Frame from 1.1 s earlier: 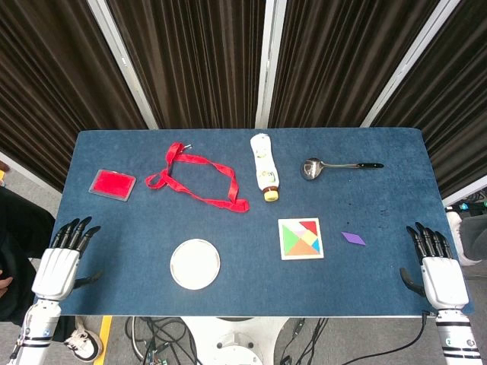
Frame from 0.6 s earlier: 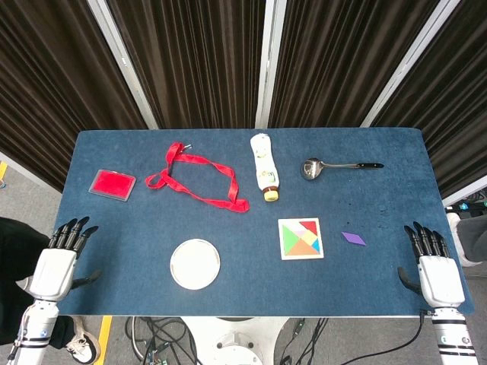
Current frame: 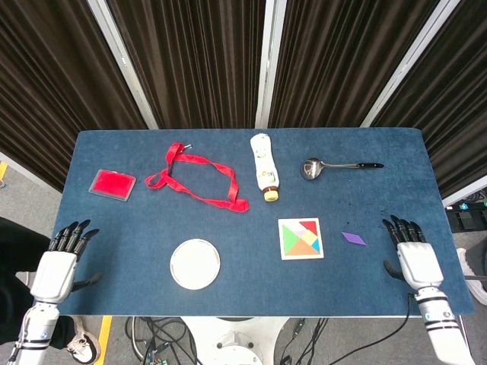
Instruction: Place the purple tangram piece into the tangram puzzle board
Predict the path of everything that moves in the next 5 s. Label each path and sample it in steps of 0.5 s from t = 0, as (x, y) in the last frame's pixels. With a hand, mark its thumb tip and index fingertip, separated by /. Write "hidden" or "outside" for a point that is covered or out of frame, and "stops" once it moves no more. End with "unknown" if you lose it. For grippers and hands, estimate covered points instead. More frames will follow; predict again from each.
purple parallelogram tangram piece: (353, 239) (353, 239) (353, 239) (353, 239) (355, 242) (353, 237) (342, 229) (320, 225) (303, 225) (298, 226) (296, 226)
right robot hand: (385, 261)/(383, 220) (365, 252)/(356, 218) (355, 249)/(346, 225) (355, 248)/(349, 228) (355, 246)/(351, 231) (355, 242)/(350, 227) (345, 235)/(339, 219) (324, 231)/(317, 213) (307, 230)/(301, 213) (301, 231)/(295, 214) (299, 231)/(293, 214)

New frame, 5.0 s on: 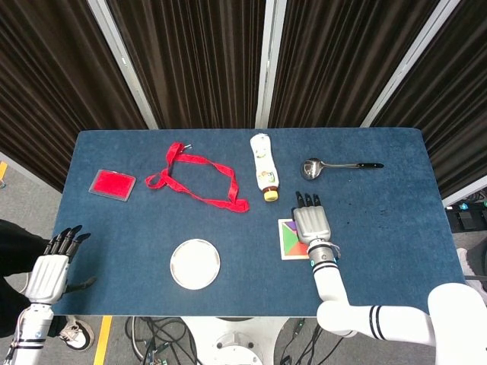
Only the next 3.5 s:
right robot hand: (299, 231)/(293, 214) (299, 231)/(293, 214) (299, 231)/(293, 214) (301, 229)/(295, 206) (306, 225)/(299, 191) (306, 225)/(299, 190) (309, 223)/(302, 187) (355, 241)/(354, 203)

